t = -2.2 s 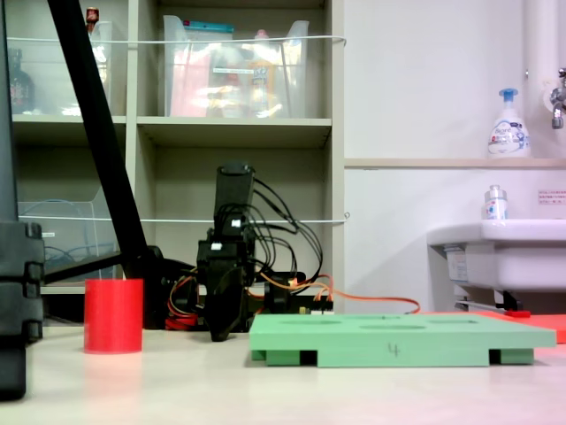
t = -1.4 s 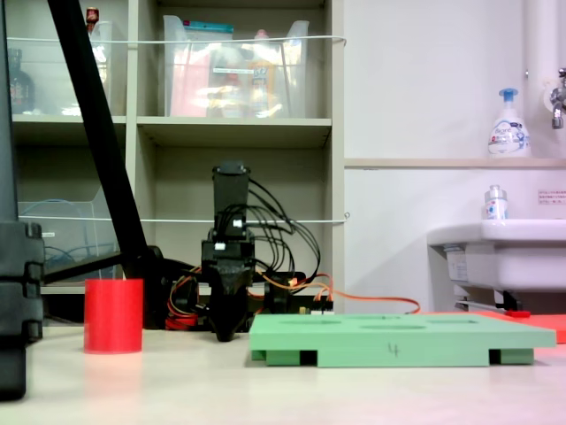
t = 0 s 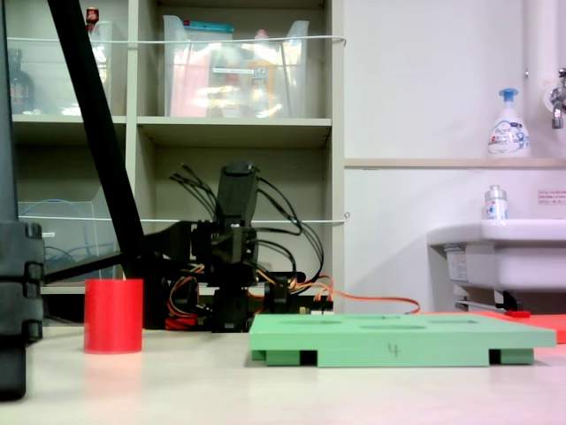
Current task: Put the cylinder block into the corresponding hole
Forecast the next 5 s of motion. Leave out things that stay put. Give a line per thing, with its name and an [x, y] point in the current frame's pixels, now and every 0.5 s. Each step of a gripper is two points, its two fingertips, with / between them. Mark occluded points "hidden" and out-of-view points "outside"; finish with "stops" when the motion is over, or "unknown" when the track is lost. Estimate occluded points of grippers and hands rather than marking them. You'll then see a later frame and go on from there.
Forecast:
red cylinder block: [113, 316] [113, 316] [113, 316] [111, 317] [106, 319] [106, 318] [90, 320] [80, 321] [80, 321] [78, 320] [81, 316]
black robot gripper: [141, 243]/[140, 251] [145, 270]/[134, 271] [159, 309]/[133, 298] [146, 315]/[114, 304] [149, 318]/[114, 308] [137, 313]/[107, 308] [134, 311]/[99, 310] [128, 309]/[93, 310] [107, 304]/[80, 310] [92, 305]/[71, 313] [97, 305]/[76, 313]

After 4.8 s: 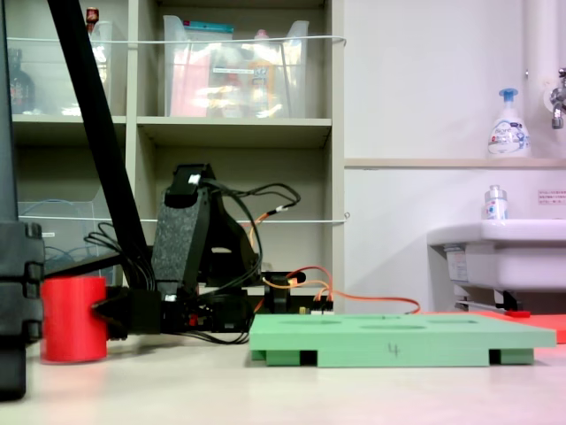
red cylinder block: [74, 319] [90, 313] [192, 293] [293, 274] [368, 276] [389, 286] [396, 291] [397, 296] [399, 292] stops
black robot gripper: [90, 307]/[73, 316] [108, 302]/[81, 308] [217, 285]/[175, 290] [326, 267]/[268, 272] [405, 271]/[337, 275] [425, 282]/[357, 285] [432, 289]/[364, 291] [435, 296]/[366, 297] [436, 291]/[367, 293] [435, 284]/[365, 288] [429, 287]/[359, 292]

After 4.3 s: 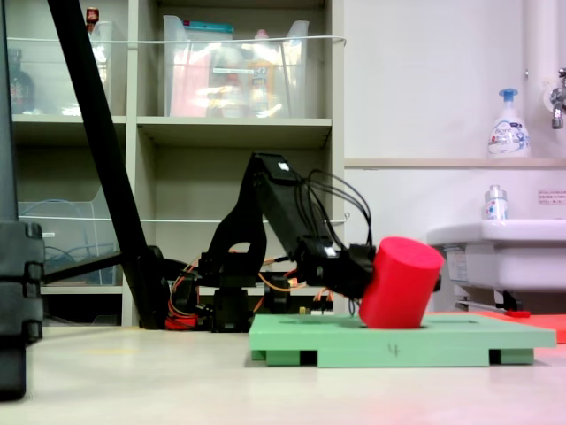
red cylinder block: [401, 285] [401, 289] [401, 293] [401, 296] [405, 293] [404, 293] [399, 297] [396, 298] [395, 298] [398, 298] [398, 303]
black robot gripper: [438, 283]/[367, 286] [432, 286]/[362, 290] [426, 288]/[356, 294] [425, 288]/[355, 295] [445, 276]/[367, 283] [450, 290]/[368, 293] [436, 319]/[358, 318] [431, 313]/[360, 313] [429, 305]/[363, 306] [421, 300]/[365, 302] [414, 292]/[366, 295]

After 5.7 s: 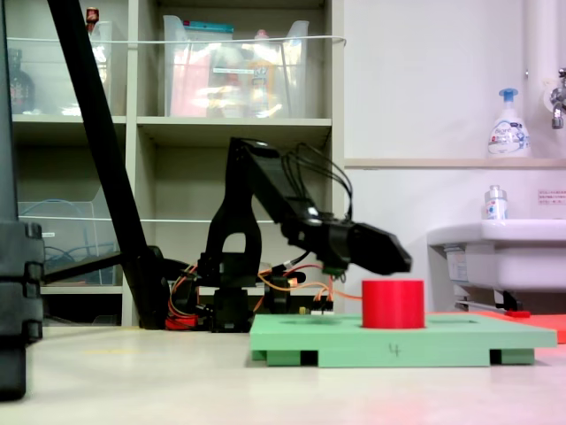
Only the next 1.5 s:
black robot gripper: [409, 266]/[393, 268] [296, 166]/[287, 170] [239, 297]/[233, 297] [231, 341]/[225, 341]

